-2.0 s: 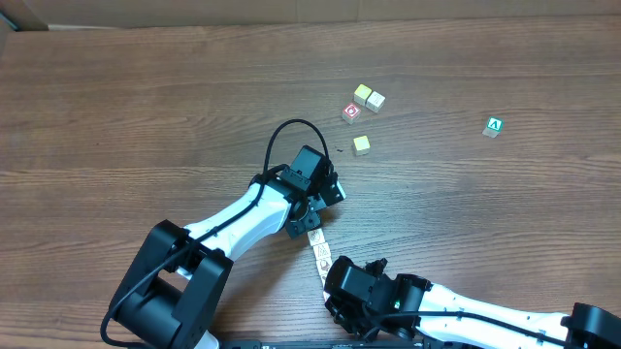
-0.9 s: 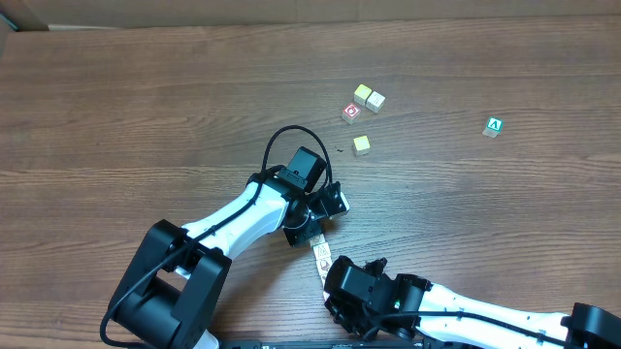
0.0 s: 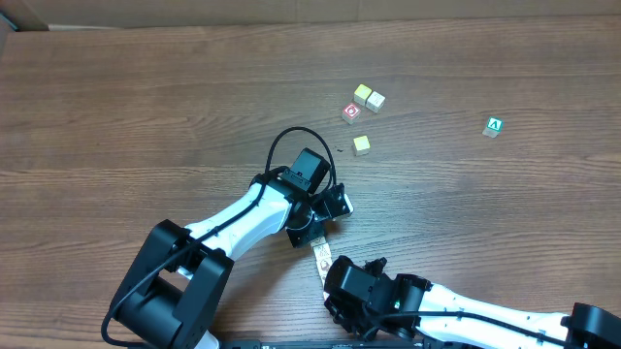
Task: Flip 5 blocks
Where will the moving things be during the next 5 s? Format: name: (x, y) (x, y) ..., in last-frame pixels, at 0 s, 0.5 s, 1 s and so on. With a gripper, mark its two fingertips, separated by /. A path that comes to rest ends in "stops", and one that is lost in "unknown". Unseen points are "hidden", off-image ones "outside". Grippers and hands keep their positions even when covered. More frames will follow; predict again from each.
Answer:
robot's left gripper: (313, 229)/(313, 229) (319, 229)/(319, 229) (322, 227)/(322, 227) (324, 227)/(324, 227) (324, 226)/(324, 226) (322, 223)/(322, 223) (316, 204)/(316, 204) (280, 139)/(280, 139) (198, 145)/(198, 145) (107, 247)/(130, 250) (89, 247)/(156, 257)
robot's right gripper: (337, 312)/(337, 312) (335, 314)/(335, 314) (334, 316)/(334, 316) (334, 316)/(334, 316) (334, 317)/(334, 317) (331, 318)/(331, 318) (322, 299)/(322, 299) (387, 240)/(387, 240) (462, 143)/(480, 159) (506, 95)/(555, 142) (495, 95)/(545, 140)

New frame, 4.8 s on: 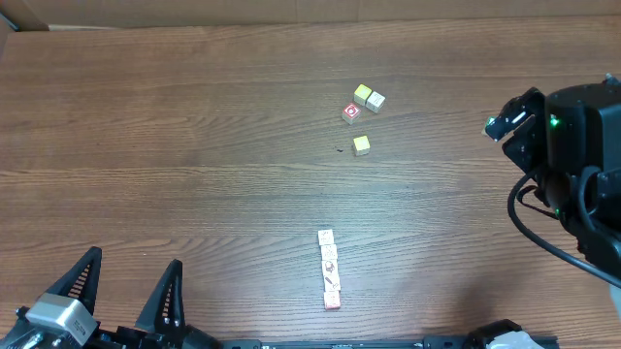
robot's left gripper: (88, 247)/(154, 257) (105, 247)/(169, 264) (113, 252)/(177, 269) (117, 225)/(179, 224) (147, 194)/(201, 193) (156, 202)/(205, 195) (163, 209)/(212, 202) stops
robot's right gripper: (499, 96)/(548, 141) (492, 94)/(542, 139) (492, 94)/(542, 139) (492, 94)/(542, 139) (492, 94)/(542, 139) (492, 94)/(542, 139) (492, 94)/(542, 139) (492, 94)/(542, 139) (492, 96)/(542, 140) (498, 93)/(560, 126) (462, 169)/(531, 150)

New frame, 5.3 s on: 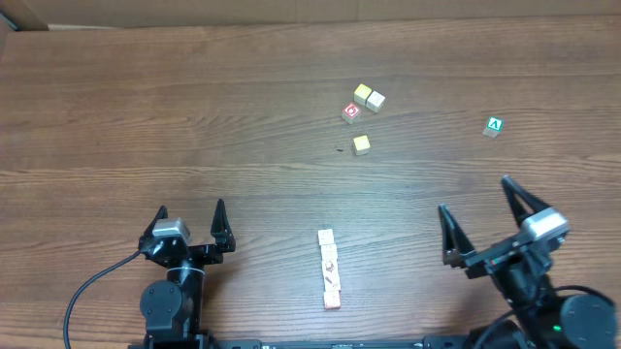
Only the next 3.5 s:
robot's right gripper: (437, 197)/(496, 172) (434, 204)/(486, 187) (436, 205)/(486, 193) stops

